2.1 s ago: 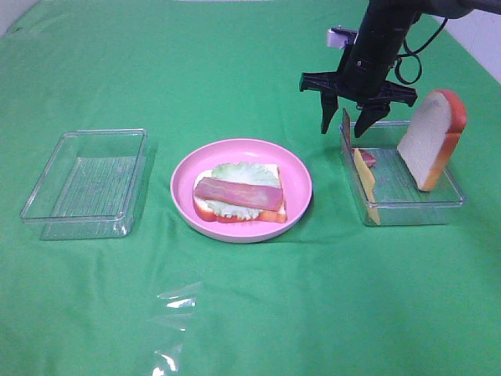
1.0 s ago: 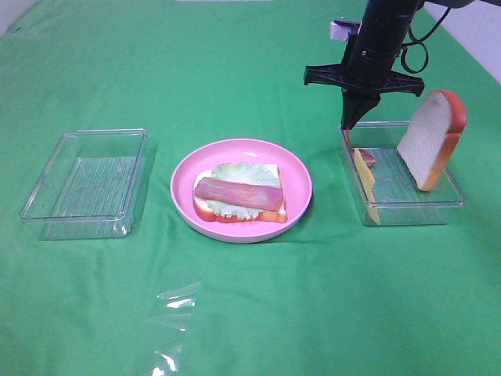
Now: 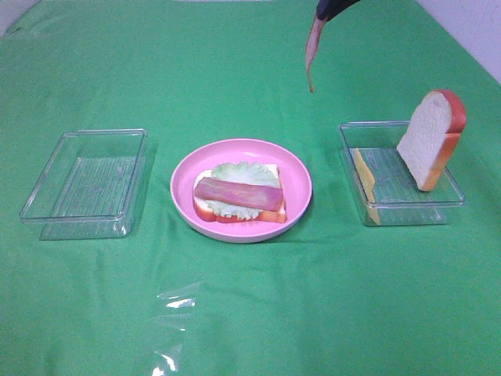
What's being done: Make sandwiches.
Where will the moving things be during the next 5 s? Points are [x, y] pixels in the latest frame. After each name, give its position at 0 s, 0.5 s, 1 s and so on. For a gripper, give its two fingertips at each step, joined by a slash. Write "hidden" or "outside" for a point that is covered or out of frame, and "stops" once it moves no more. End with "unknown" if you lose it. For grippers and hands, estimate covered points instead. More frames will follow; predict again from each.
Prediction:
bacon strip: [312, 47] [217, 99] [179, 152] [206, 170] [226, 169] [232, 173] [237, 177] stops
black robot gripper: [317, 16]/[321, 20] [209, 61]/[214, 67] [165, 111]/[171, 118] [213, 138]/[219, 144] [249, 143]/[255, 148] [255, 132]/[276, 137] [264, 105]/[317, 108] [291, 139]/[359, 137] [321, 170]/[392, 164] [327, 177]/[394, 173] [327, 182]/[380, 181]

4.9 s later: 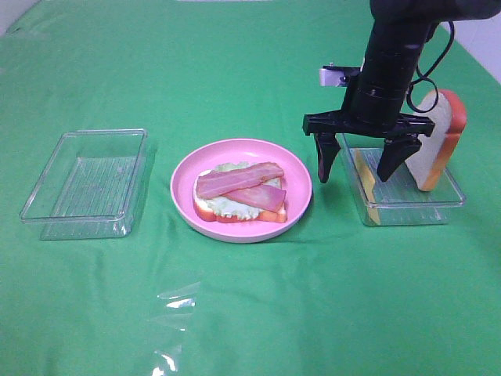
yellow cheese slice: [366, 184] [366, 184] [367, 184] [357, 159] [344, 124] [281, 113] [220, 138] [209, 164] [215, 160] [232, 179] [235, 179]
black robot gripper: [323, 182]/[383, 181] [337, 184]/[373, 181] [351, 185]/[369, 182] [348, 158]/[360, 156] [339, 120]/[347, 121] [282, 107]/[288, 111] [221, 128]/[227, 135] [208, 154]/[215, 161] [218, 155]/[224, 161] [245, 181]/[251, 184] [247, 171]/[261, 176]

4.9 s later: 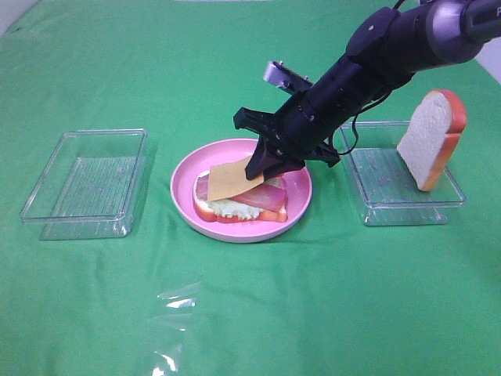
white bread slice: [432, 139] [432, 139] [432, 139] [432, 139] [432, 139] [432, 139] [432, 131] [431, 112] [430, 93] [419, 66] [335, 80]
black robot gripper: [247, 175]/[253, 179] [252, 142]/[312, 153] [350, 76]/[423, 87] [418, 47]/[497, 57] [414, 98]/[487, 106] [415, 132]/[473, 137] [419, 132]/[460, 135] [421, 111]/[458, 113] [422, 91]/[455, 90] [413, 61]/[442, 63] [330, 76]/[357, 86]

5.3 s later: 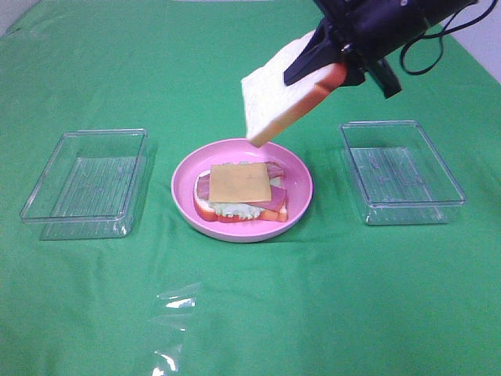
white bread slice: [290, 88] [230, 137] [232, 155] [234, 167] [242, 173] [246, 177] stops
black robot gripper: [286, 84]/[312, 98] [224, 130]/[248, 145] [227, 148]/[250, 161] [231, 157]/[256, 170] [262, 144]/[307, 159] [326, 123]/[388, 137] [387, 105]/[456, 115] outside outside outside outside

